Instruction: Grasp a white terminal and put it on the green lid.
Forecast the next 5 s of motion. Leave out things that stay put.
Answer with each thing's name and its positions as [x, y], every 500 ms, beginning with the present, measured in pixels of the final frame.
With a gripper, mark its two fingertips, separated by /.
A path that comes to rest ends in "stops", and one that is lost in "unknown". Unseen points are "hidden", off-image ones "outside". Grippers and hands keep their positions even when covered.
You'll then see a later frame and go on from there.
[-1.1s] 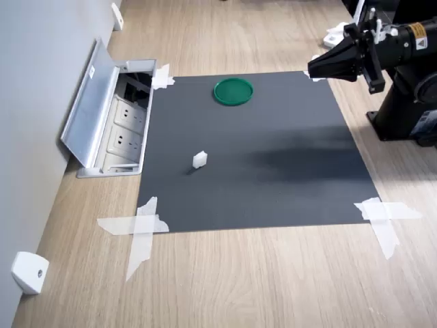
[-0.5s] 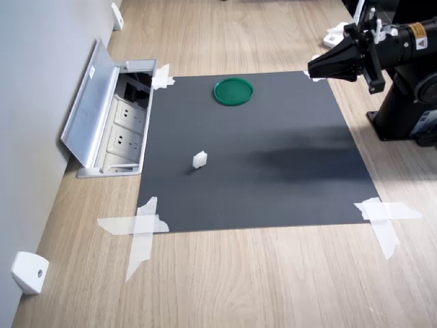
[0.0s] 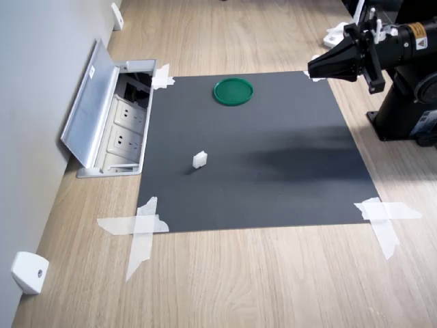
white terminal: [199, 160] [199, 160] [199, 160] [199, 160] [199, 160] [199, 160] [199, 160] [207, 141] [220, 110] [234, 79] [239, 75]
gripper: [311, 72]/[311, 72] [311, 69]/[311, 69] [296, 60]/[296, 60] [270, 67]/[270, 67] [230, 84]/[229, 83] [224, 132]/[204, 113] [219, 162]/[195, 145] [213, 170]/[190, 155] [206, 155]/[203, 152] [223, 81]/[221, 78] [242, 73]/[240, 70]

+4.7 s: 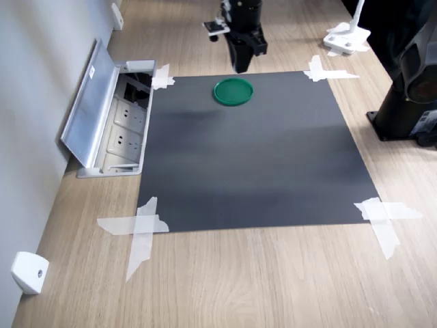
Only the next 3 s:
white terminal: [239, 66] [238, 81] stops
gripper: [239, 70]/[237, 67] [239, 84]/[237, 81] [237, 87]/[235, 83] [242, 89]/[235, 73] [232, 18]/[232, 18] [283, 18]/[283, 18] [316, 66]/[316, 66]

